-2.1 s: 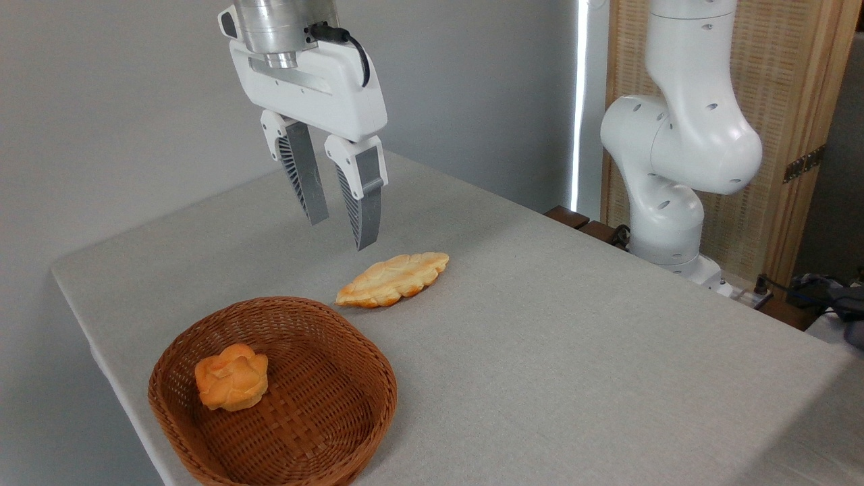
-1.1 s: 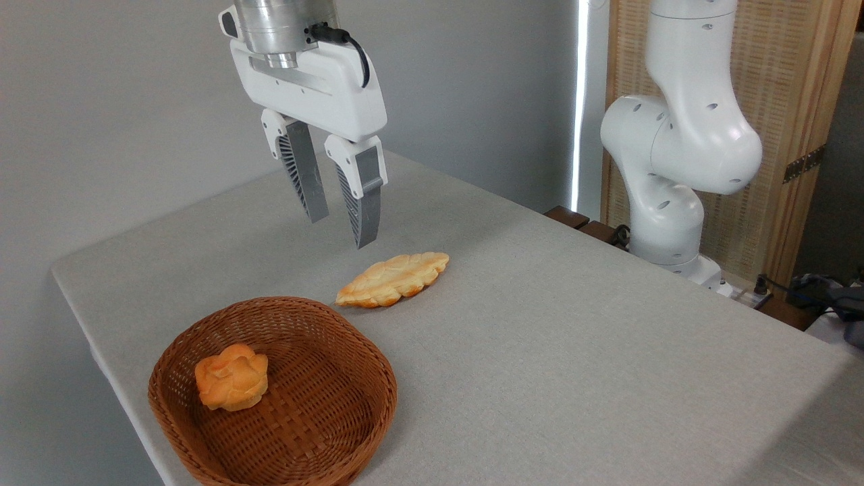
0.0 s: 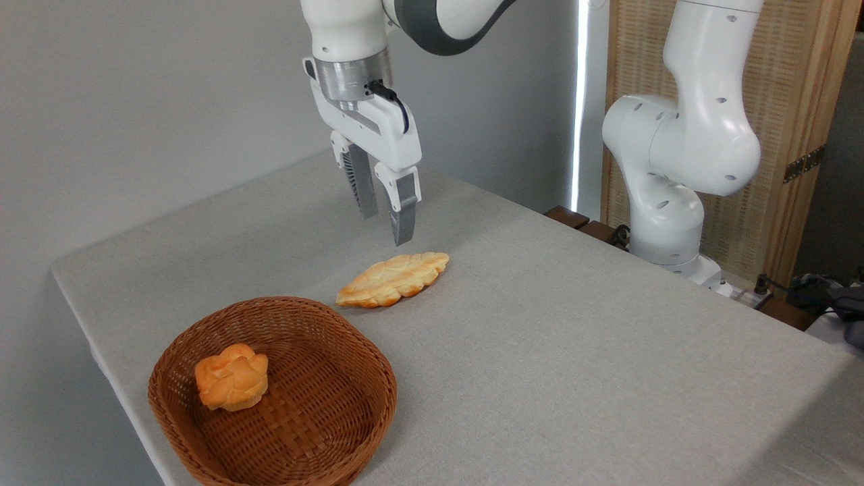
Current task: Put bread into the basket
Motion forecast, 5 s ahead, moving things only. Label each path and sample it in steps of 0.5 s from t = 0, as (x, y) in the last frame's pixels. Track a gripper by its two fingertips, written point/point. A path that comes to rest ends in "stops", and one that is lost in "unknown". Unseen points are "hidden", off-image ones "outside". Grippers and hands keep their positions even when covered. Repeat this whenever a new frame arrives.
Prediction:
long pale braided bread: (393, 279) (393, 279) (393, 279) (393, 279) (393, 279) (393, 279) (393, 279) (393, 280) (393, 280) (393, 281) (366, 277)
white gripper with grey fingers: (371, 216)/(404, 243) (404, 228)/(433, 254) (424, 239)/(454, 263) (429, 240)/(456, 266) (416, 258)/(443, 286) (409, 261)/(433, 290) (393, 265)/(416, 294) (391, 266)/(411, 293) (389, 267)/(406, 291) (387, 269)/(401, 289) (362, 262)/(377, 283)

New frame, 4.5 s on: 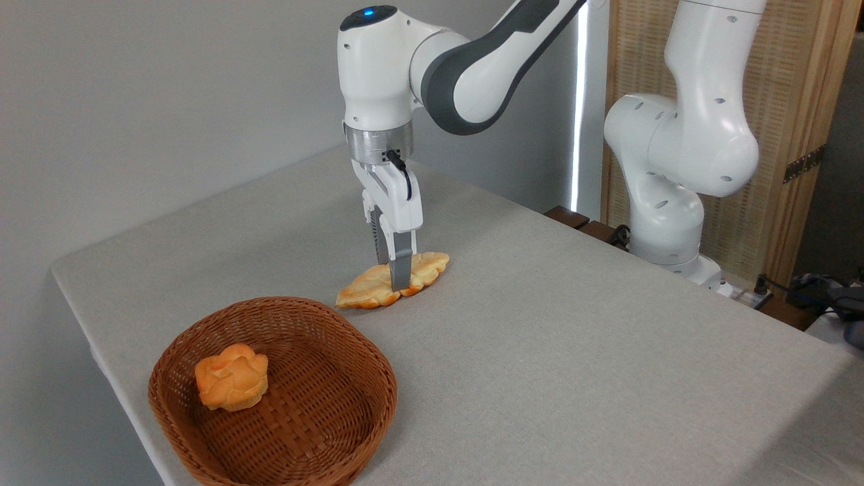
long pale braided bread: (393, 281) (366, 277) (340, 274) (313, 270) (304, 314) (295, 358) (293, 379) (295, 382) (296, 394) stops
white gripper with grey fingers: (387, 269)/(401, 289) (362, 262)/(377, 283) (336, 255)/(352, 278) (311, 248)/(328, 273) (302, 292)/(320, 319) (293, 335)/(312, 365) (292, 358)/(312, 390) (291, 357)/(314, 393) (283, 349)/(317, 396) (293, 297)/(332, 337) (316, 233)/(359, 264)

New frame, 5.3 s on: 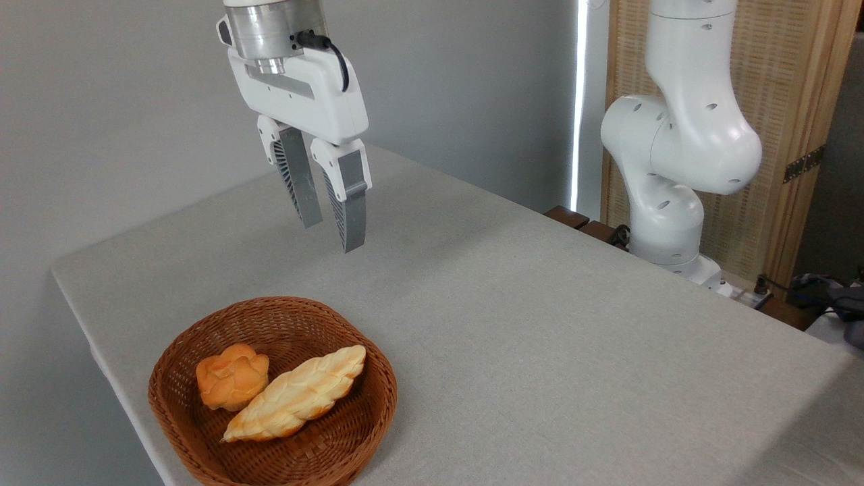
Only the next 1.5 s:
white gripper with grey fingers: (312, 225)/(354, 250) (313, 215)/(358, 239) (319, 218)/(365, 241) (324, 221)/(372, 244)

